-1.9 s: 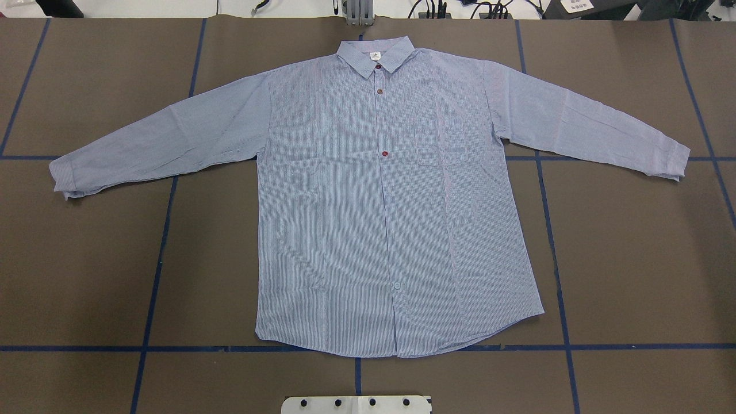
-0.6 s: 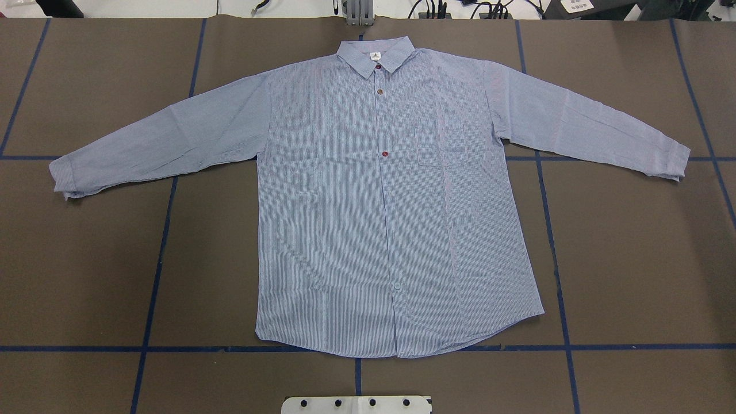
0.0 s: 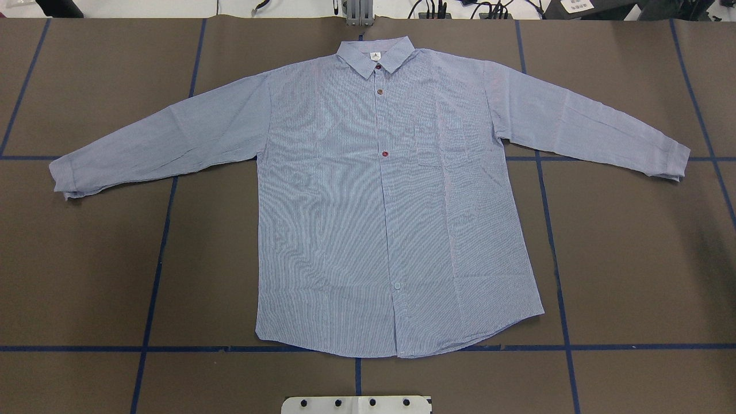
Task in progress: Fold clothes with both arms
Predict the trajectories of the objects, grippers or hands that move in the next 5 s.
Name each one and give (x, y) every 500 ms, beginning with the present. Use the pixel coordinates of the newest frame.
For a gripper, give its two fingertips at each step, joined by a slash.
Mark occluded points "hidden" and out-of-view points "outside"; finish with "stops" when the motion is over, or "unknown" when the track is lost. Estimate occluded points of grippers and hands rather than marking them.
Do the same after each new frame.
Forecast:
robot's right gripper: outside (680, 162)/(716, 157) (650, 166)/(687, 161) (649, 172)/(686, 168) (655, 172)/(692, 168) (659, 170)/(682, 168) (670, 166)/(672, 165) (664, 166)/(680, 165) (659, 166)/(691, 164) stops

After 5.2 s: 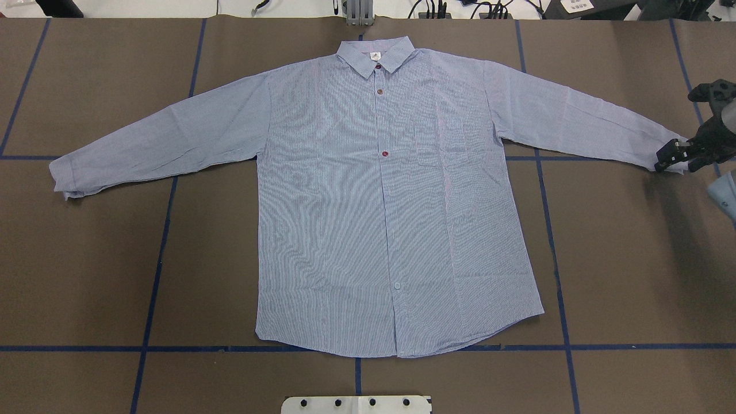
light blue striped shirt: (384, 192) (385, 193) (385, 193) (382, 192) (376, 191) (368, 194) (366, 196) stops
robot's right gripper: (658, 169)/(691, 168) (665, 169)/(677, 170) (661, 158)/(665, 158) (648, 118)/(652, 118) (590, 43)/(593, 43) (502, 11)/(505, 11) (449, 30)/(452, 29) (401, 62)/(405, 62) (369, 108)/(372, 107) (354, 124)/(357, 122) (332, 134)/(342, 130)

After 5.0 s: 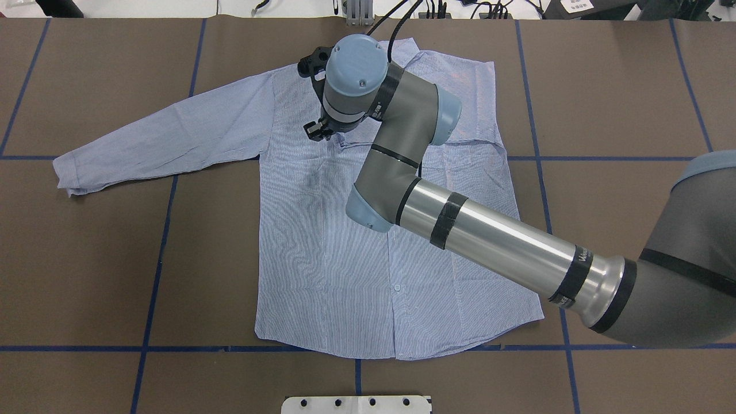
robot's left gripper: outside outside outside outside outside outside outside outside outside outside outside/(34, 132)
robot's right gripper: (330, 135)/(342, 130) (323, 142)/(359, 126) (335, 130)/(371, 118) (337, 126)/(373, 125) (336, 129)/(372, 129) (330, 130)/(366, 129) (314, 129)/(351, 128) (278, 130)/(318, 128) (234, 138)/(279, 135) (245, 134)/(295, 131) (311, 117)/(362, 116)

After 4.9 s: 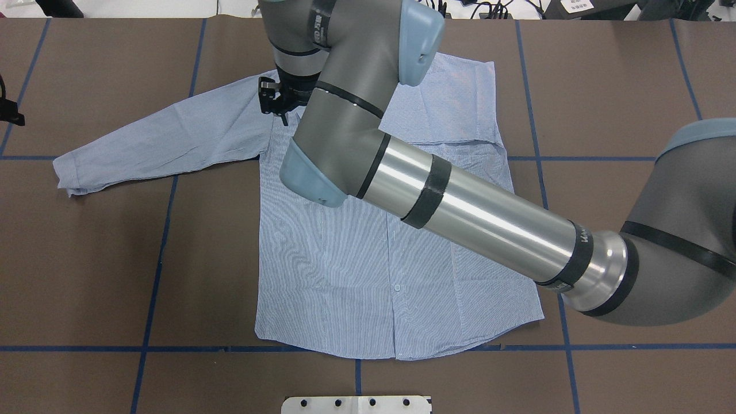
light blue striped shirt: (365, 199) (365, 199) (365, 199) (365, 199) (365, 199) (362, 200) (363, 200) (364, 198) (368, 197) (374, 197) (380, 199)
robot's left gripper: outside/(21, 122) (25, 176)/(67, 163) (34, 184)/(71, 174) (46, 186)/(79, 178) (52, 188)/(80, 181) (66, 184)/(71, 183) (75, 178)/(75, 178) (63, 133)/(64, 132) (96, 65)/(96, 65) (149, 27)/(150, 26) (218, 31)/(219, 30)
robot's right gripper: (290, 122)/(341, 121) (379, 118)/(431, 114) (404, 127)/(456, 121) (405, 129)/(457, 122) (406, 130)/(457, 123) (406, 130)/(458, 124) (408, 130)/(459, 123) (431, 135)/(482, 129) (489, 152)/(541, 146) (546, 157)/(598, 150) (575, 155)/(626, 147)

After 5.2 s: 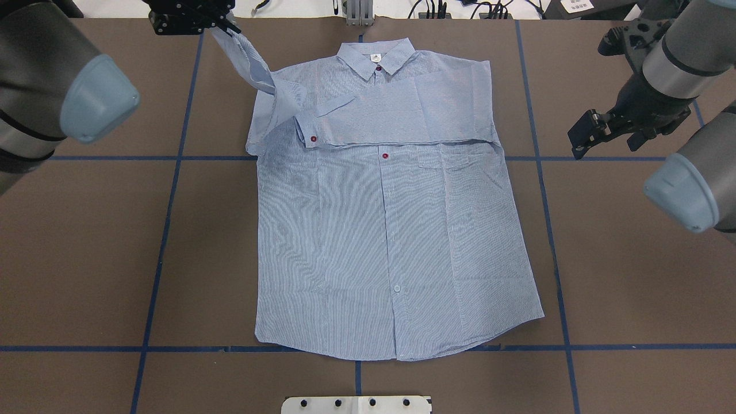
robot's left gripper: (235, 31)/(236, 30) (248, 26)/(249, 25) (255, 13)/(255, 12) (291, 27)/(291, 26) (320, 62)/(320, 60) (356, 77)/(356, 76) (368, 80)/(369, 79) (378, 86)/(379, 86) (391, 97)/(392, 97) (416, 113)/(416, 113) (421, 124)/(421, 124)

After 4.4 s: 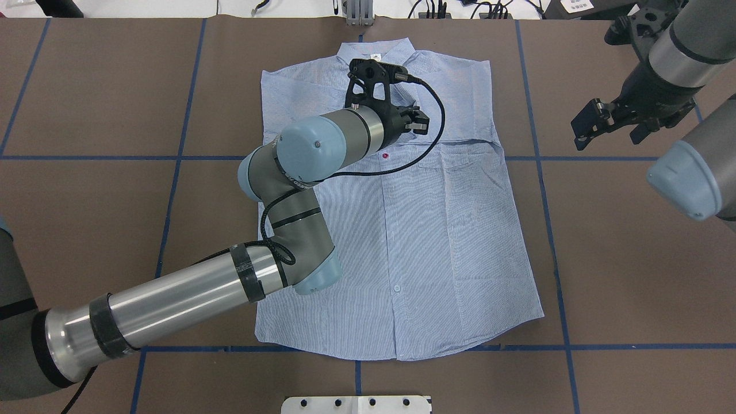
robot's left gripper: (415, 111)/(416, 111) (420, 122)/(421, 123) (430, 139)/(431, 140) (434, 132)/(435, 133) (425, 121)/(446, 134) (414, 111)/(451, 132) (377, 120)/(414, 140) (289, 136)/(324, 157) (207, 171)/(249, 184) (205, 224)/(249, 220) (216, 242)/(259, 235)
robot's right gripper: (579, 146)/(630, 140) (582, 142)/(633, 138) (582, 141)/(634, 137) (584, 138)/(635, 135) (585, 136)/(636, 134) (586, 136)/(637, 134) (589, 147)/(641, 144) (572, 179)/(623, 176) (551, 223)/(598, 219) (555, 260)/(600, 252) (536, 286)/(580, 281)

